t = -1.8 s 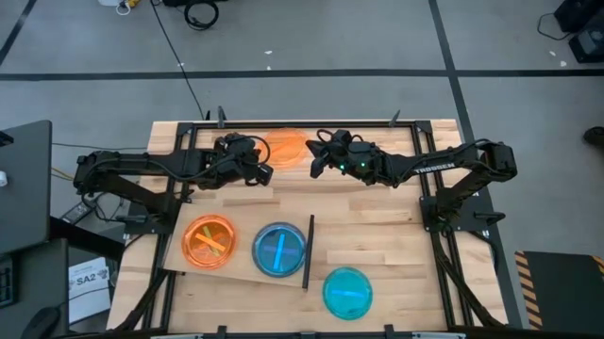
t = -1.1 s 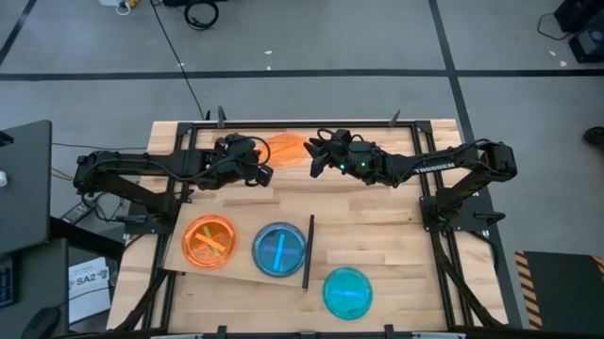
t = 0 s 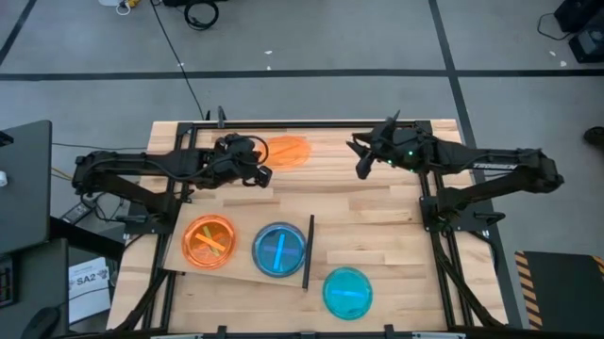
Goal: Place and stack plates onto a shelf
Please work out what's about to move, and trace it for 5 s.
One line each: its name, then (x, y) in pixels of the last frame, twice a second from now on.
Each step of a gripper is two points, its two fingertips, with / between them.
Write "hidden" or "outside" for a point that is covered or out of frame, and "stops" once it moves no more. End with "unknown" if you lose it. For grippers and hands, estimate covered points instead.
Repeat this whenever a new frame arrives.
translucent orange plate: (284, 152) (282, 160) (261, 194) (218, 234) (210, 230) (208, 234) (208, 240) stops
robot's left gripper: (260, 153)/(260, 153) (259, 158)/(259, 158) (242, 188)/(242, 188) (197, 224)/(197, 224) (185, 220)/(185, 220) (186, 221)/(186, 221) (186, 229)/(186, 229) (186, 229)/(187, 229) (186, 226)/(189, 229) (185, 226)/(190, 230) (182, 231)/(187, 234)
robot's right gripper: (347, 142)/(352, 135) (345, 159)/(349, 152) (340, 164)/(344, 157) stops

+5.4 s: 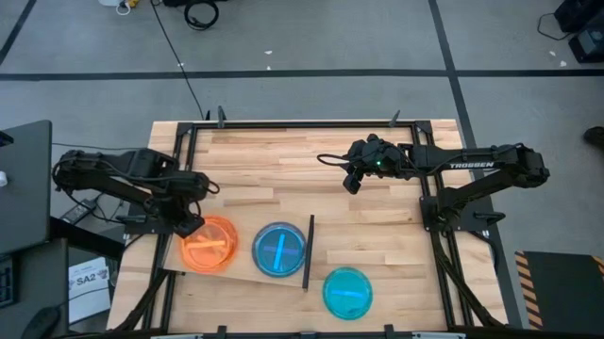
robot's left gripper: (180, 235)/(185, 238) (185, 225)/(190, 228) (192, 209)/(197, 212) (216, 194)/(221, 198) (221, 194)/(226, 198) stops
robot's right gripper: (339, 165)/(343, 158) (339, 165)/(343, 158) (337, 169)/(341, 162) (338, 206)/(340, 200) (350, 246)/(351, 239) (370, 265)/(373, 259) (365, 260)/(369, 255) (354, 270)/(357, 264) (354, 276)/(357, 270) stops

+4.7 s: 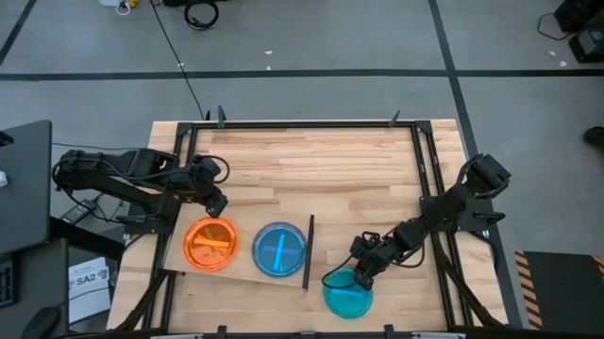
translucent teal plate: (347, 293) (347, 293) (352, 286) (357, 279) (357, 255) (344, 213) (329, 182) (320, 167) (311, 155) (306, 152) (306, 151)
robot's left gripper: (222, 194)/(226, 198) (222, 194)/(226, 198) (222, 194)/(226, 198) (222, 194)/(227, 198) (227, 191)/(231, 195) (241, 180)/(244, 185) (251, 172)/(256, 177) (268, 161)/(273, 165) (281, 149)/(286, 152) stops
robot's right gripper: (356, 273)/(356, 272) (356, 273)/(356, 272) (358, 275)/(358, 275) (364, 269)/(364, 269) (369, 236)/(369, 236) (363, 196)/(363, 196) (347, 165)/(347, 165) (342, 149)/(342, 149) (331, 148)/(331, 148) (326, 145)/(326, 145) (326, 145)/(326, 145)

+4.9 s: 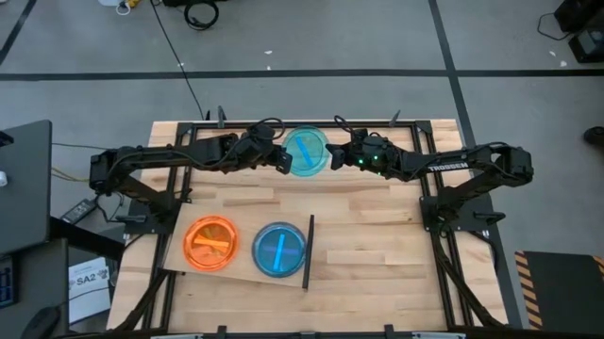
translucent teal plate: (306, 151) (306, 151) (306, 151) (305, 152) (306, 153) (306, 154) (307, 154) (311, 156) (317, 170) (316, 201) (308, 234)
robot's left gripper: (281, 147)/(285, 149) (283, 147)/(283, 148) (283, 147)/(283, 147) (283, 147)/(283, 147) (283, 147)/(283, 147) (283, 147)/(283, 148) (283, 147)/(283, 148) (284, 148)/(285, 148) (297, 153)/(297, 153) (297, 178)/(297, 178) (292, 215)/(292, 215)
robot's right gripper: (326, 145)/(326, 145) (326, 145)/(326, 145) (326, 145)/(326, 145) (325, 147)/(326, 146) (323, 148)/(327, 147) (329, 144)/(331, 141) (363, 150)/(366, 146) (389, 161)/(391, 156) (393, 171)/(393, 166) (388, 173)/(389, 168) (377, 171)/(378, 166)

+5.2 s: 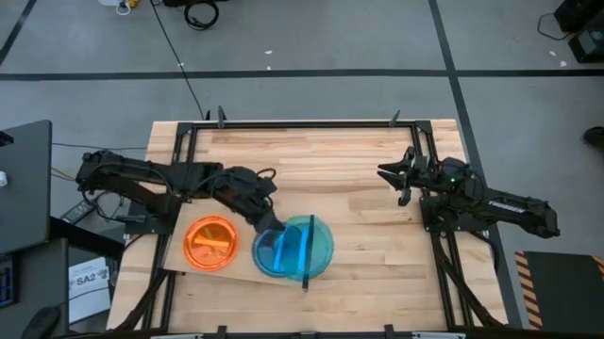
translucent teal plate: (303, 248) (283, 255) (276, 250) stops
robot's left gripper: (285, 227)/(285, 227) (263, 237)/(264, 238) (257, 229)/(257, 230) (256, 229)/(258, 230) (256, 225)/(260, 230) (259, 223)/(263, 228) (264, 205)/(264, 213) (226, 172)/(226, 181) (229, 189)/(229, 198) (223, 189)/(222, 198) (222, 188)/(222, 197)
robot's right gripper: (377, 171)/(378, 166) (373, 175)/(374, 170) (374, 175)/(374, 170) (374, 175)/(374, 170) (374, 175)/(374, 170) (374, 175)/(374, 170) (374, 175)/(374, 170) (373, 183)/(373, 177) stops

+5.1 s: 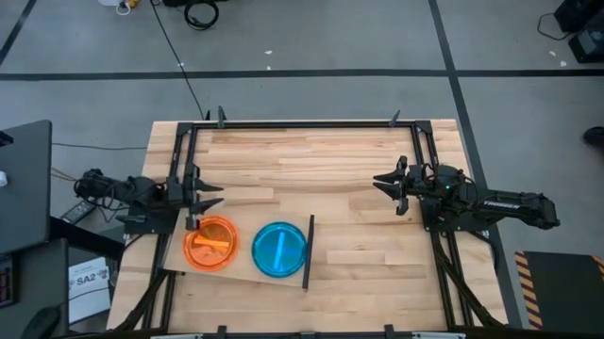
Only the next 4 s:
robot's left gripper: (223, 189)/(223, 198) (230, 184)/(231, 192) (231, 181)/(232, 189) (232, 182)/(233, 190) (231, 180)/(232, 188) (230, 179)/(231, 187) (230, 183)/(231, 191) stops

